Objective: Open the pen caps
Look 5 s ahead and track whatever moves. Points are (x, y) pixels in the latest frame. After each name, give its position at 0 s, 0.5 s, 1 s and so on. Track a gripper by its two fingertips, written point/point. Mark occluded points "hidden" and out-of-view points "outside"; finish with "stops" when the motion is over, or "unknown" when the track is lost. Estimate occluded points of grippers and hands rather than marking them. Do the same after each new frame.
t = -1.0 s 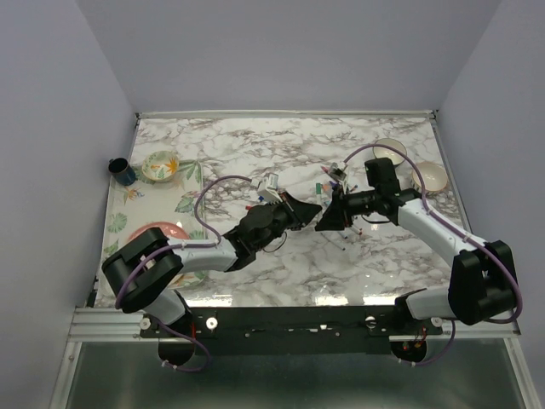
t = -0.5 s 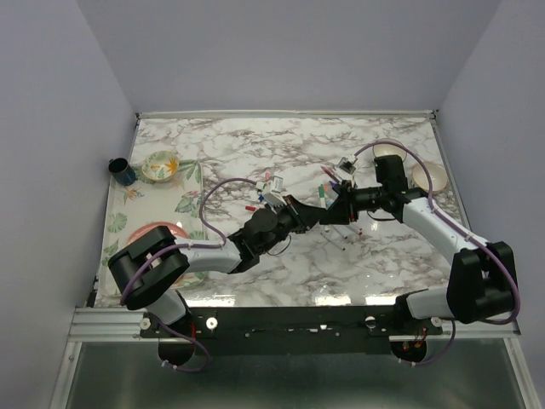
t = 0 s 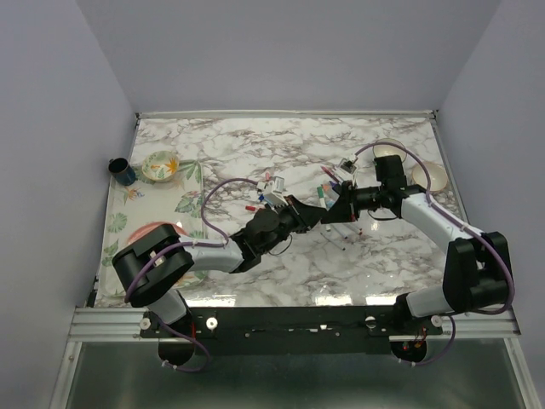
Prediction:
white pen body: (324, 212) (324, 216) (326, 220) (322, 218) (340, 222) (340, 225) stops
green pen cap: (320, 193) hidden hidden (270, 138) hidden hidden hidden hidden (253, 224) stops
robot's left gripper: (325, 209)/(325, 209) (315, 199)/(323, 199) (326, 197)/(326, 197) (271, 133)/(271, 133) (251, 193)/(251, 193) (243, 223)/(243, 223) (245, 226)/(247, 225) (245, 222)/(254, 218) (227, 209)/(246, 201) (216, 210)/(236, 202) (217, 215)/(238, 207)
robot's right gripper: (321, 220)/(321, 220) (323, 226)/(323, 226) (324, 229)/(324, 229) (323, 228)/(323, 227) (335, 222)/(336, 221) (347, 221)/(348, 220) (348, 225)/(349, 225) (349, 226)/(350, 224) (349, 227)/(351, 225) (347, 228)/(350, 226) (353, 212)/(357, 208)

